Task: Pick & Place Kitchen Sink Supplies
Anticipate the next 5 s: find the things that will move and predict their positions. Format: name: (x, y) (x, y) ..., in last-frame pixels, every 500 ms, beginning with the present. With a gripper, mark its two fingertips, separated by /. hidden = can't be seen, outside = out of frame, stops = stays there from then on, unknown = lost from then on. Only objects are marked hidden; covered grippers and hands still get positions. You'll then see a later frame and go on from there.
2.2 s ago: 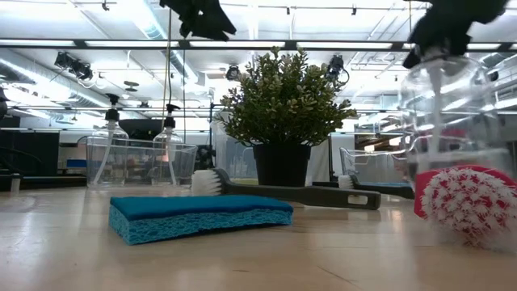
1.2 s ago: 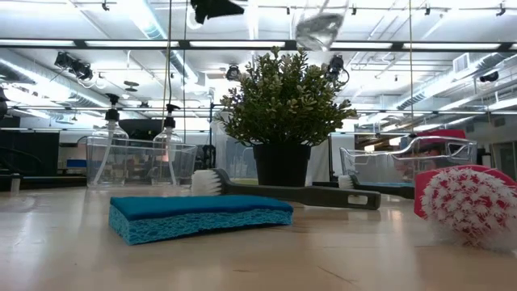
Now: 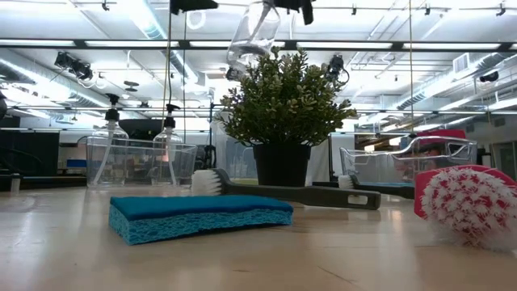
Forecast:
clear pump bottle with liquid: (256, 26) (238, 33) (238, 23) (305, 10) (376, 5) (405, 33) (417, 93) (420, 131) (413, 132) stops
robot's left gripper: (220, 6)/outside outside (209, 4)/outside stops
robot's right gripper: outside outside/(242, 2) outside outside outside outside (380, 37)/(375, 52) (384, 64)/(380, 78) (387, 67)/(380, 79) (395, 69)/(382, 86) (414, 28)/(395, 57)

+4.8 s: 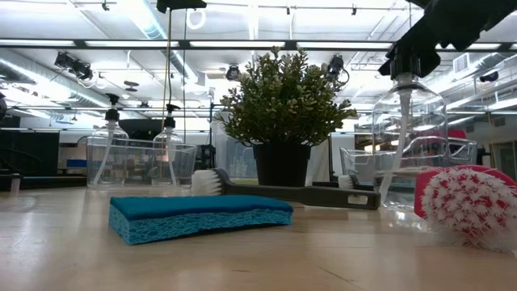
clear pump bottle with liquid: (410, 132) (410, 132) (410, 132) (410, 132) (410, 132) (409, 132) (408, 132) (408, 132) (408, 132) (408, 125) (405, 86)
robot's right gripper: (399, 48)/(383, 72) outside/(403, 16) outside outside outside outside/(404, 22) (400, 34)/(403, 50) (402, 48)/(405, 59) (392, 55)/(397, 63) (394, 56)/(395, 59) (389, 14)/(390, 20)

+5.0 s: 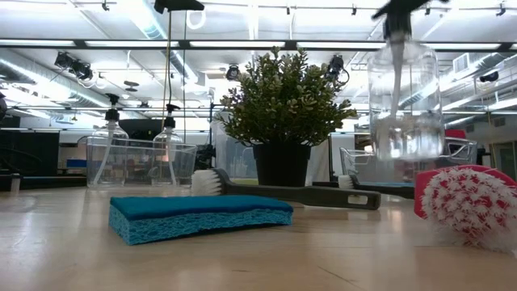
clear pump bottle with liquid: (405, 86) (355, 50) (306, 15) (268, 15) (239, 23) (234, 29) (228, 34) (227, 37) (228, 40) (226, 41) (203, 48)
robot's left gripper: (205, 8)/outside outside outside outside outside (227, 20)/outside (239, 19)/outside (243, 21)/outside (246, 15)/(249, 5) (245, 16)/(248, 7) (215, 20)/(220, 13)
robot's right gripper: (389, 14)/(390, 20) outside outside outside outside outside outside outside outside outside outside

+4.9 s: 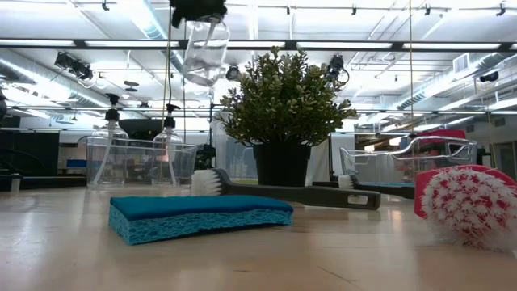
clear pump bottle with liquid: (208, 44) (185, 61) (173, 80) (166, 102) (161, 118) (167, 122) (164, 125) (155, 132) (150, 136) (150, 134) (151, 131)
robot's left gripper: (224, 20)/(228, 12) (193, 28)/(199, 24) (186, 54)/(193, 52) (176, 81)/(184, 80) (170, 95)/(178, 94) (174, 96)/(182, 92) (171, 100)/(179, 97) (162, 110)/(171, 109) (158, 110)/(168, 109) (160, 111)/(169, 110) (163, 109)/(172, 107)

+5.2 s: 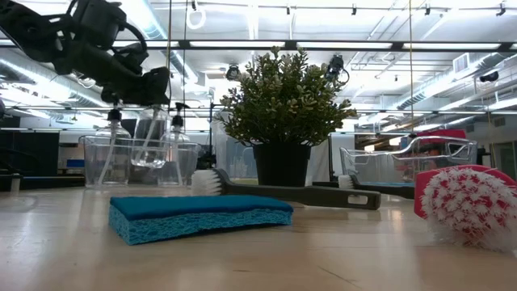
clear pump bottle with liquid: (151, 129) (150, 129) (151, 130) (141, 132) (134, 138) (131, 145) stops
robot's left gripper: (161, 103)/(170, 102) (162, 102)/(170, 100) (161, 104)/(169, 102) (151, 100)/(160, 98) (142, 108)/(151, 108) (141, 108)/(152, 108) (145, 100)/(162, 97) (158, 44)/(174, 34) (168, 37)/(180, 21) (186, 44)/(197, 27) (190, 36)/(200, 18)
robot's right gripper: outside outside outside outside outside outside outside outside outside outside/(264, 6) outside/(276, 0)

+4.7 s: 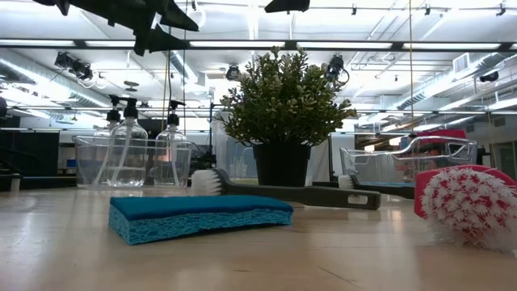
robot's left gripper: (189, 46)/(199, 29) (186, 21)/(198, 6) (191, 1)/outside (192, 2)/outside (191, 7)/outside (202, 15)/outside (216, 24)/(220, 0) (222, 27)/(226, 4) stops
robot's right gripper: outside/(266, 9) outside outside outside outside outside outside outside outside outside outside

